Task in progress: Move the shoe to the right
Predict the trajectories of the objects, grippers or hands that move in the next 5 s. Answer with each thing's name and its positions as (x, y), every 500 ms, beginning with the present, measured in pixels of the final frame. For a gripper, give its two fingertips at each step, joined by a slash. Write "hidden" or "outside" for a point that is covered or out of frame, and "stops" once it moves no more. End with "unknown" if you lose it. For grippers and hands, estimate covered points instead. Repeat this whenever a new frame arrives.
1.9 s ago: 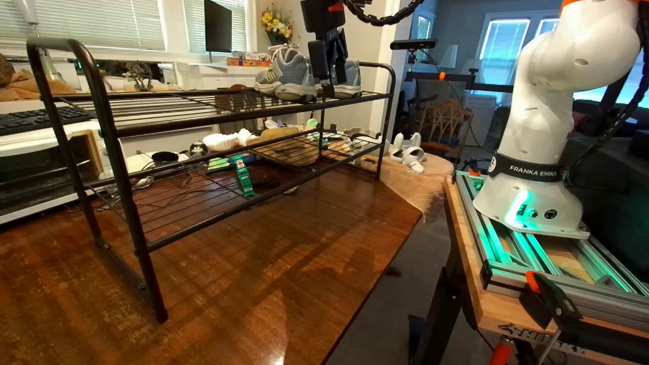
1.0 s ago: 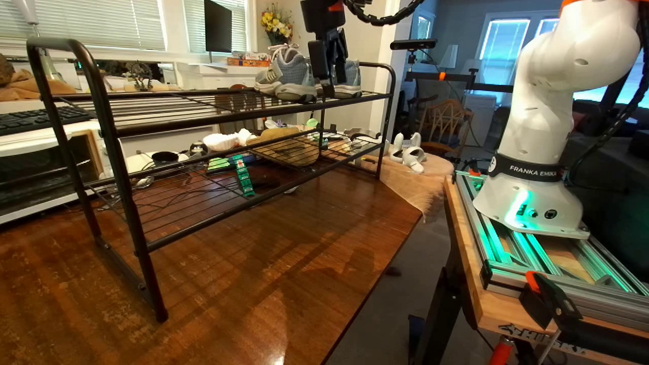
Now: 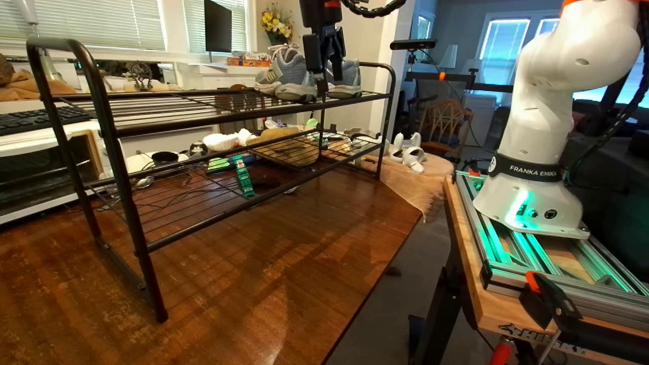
gripper: (338, 81)/(324, 92) (338, 81)/(324, 92) (338, 81)/(324, 91) (327, 73)/(305, 80) (320, 64)/(295, 67) (318, 54)/(303, 54) (319, 50)/(296, 49) (313, 58)/(287, 55) (303, 63)/(277, 58) (303, 63)/(278, 60) (306, 55)/(281, 52)

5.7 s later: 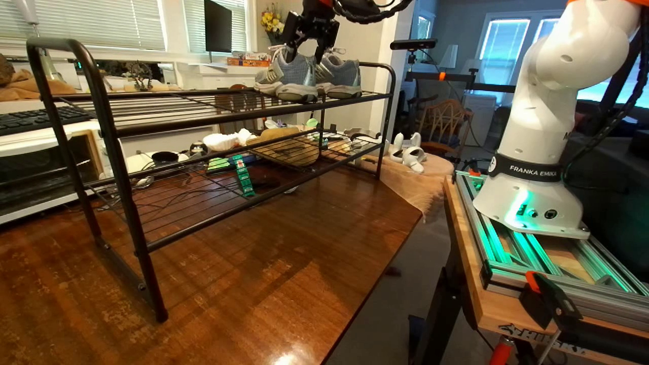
blue-gray sneaker: (287, 78) (288, 78) (288, 74) (286, 67) (285, 60) (285, 40) (293, 31) (302, 26) (312, 20) (324, 28) (336, 34)
gripper: (315, 63)/(290, 63) (312, 73)/(296, 75) (308, 76)/(304, 77) (306, 70)/(303, 70) (304, 58)/(301, 58) (304, 42)/(301, 41) (309, 27)/(306, 26) (319, 23)/(316, 22) (330, 23)/(327, 22) (342, 30)/(339, 29) (354, 37)/(352, 37)

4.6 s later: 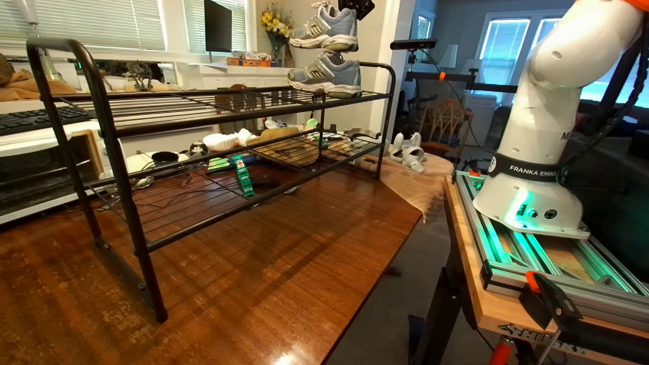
blue-gray sneaker: (327, 30) (338, 35) (342, 36) (346, 36) (346, 33) (346, 30) (347, 37) (350, 47) (353, 58) (352, 62) (352, 74)
gripper: (344, 32)/(342, 31) (356, 38)/(354, 37) (360, 40)/(358, 39) (364, 38)/(362, 38) (364, 36)/(361, 35) (363, 33)/(361, 33) (364, 38)/(362, 38) (367, 48)/(365, 48) (366, 58)/(365, 58) (366, 60)/(363, 60) (369, 53)/(357, 54)

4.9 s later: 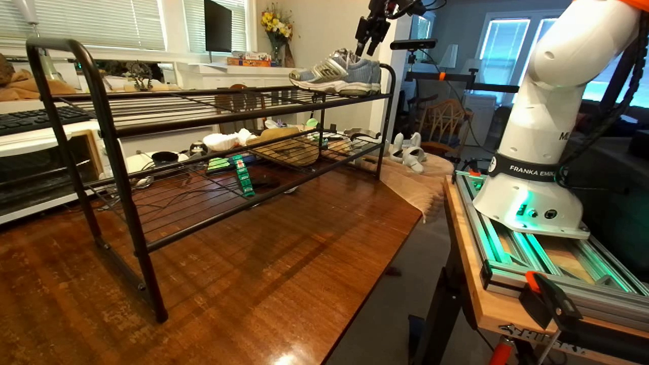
gripper: (368, 55)/(358, 56) (367, 43)/(352, 40) (357, 41)/(344, 36) (350, 45)/(339, 43) (350, 53)/(341, 55) (349, 67)/(342, 70) (346, 74)/(345, 75) (345, 69)/(344, 69) (340, 65)/(339, 65) (338, 56)/(332, 56) (347, 34)/(330, 32)

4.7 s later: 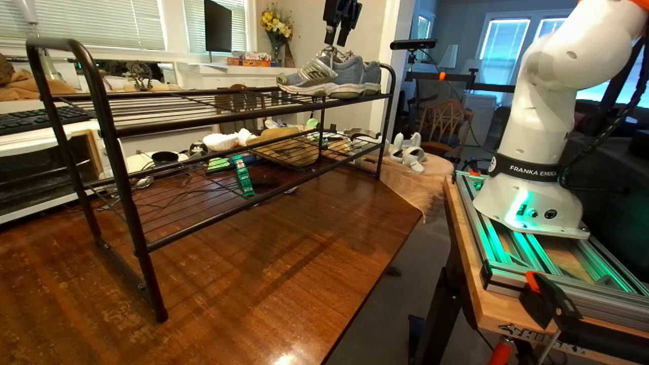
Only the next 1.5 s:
gripper: (340, 46)/(329, 44) (353, 28)/(334, 26) (363, 19)/(342, 17) (364, 17)/(343, 15)

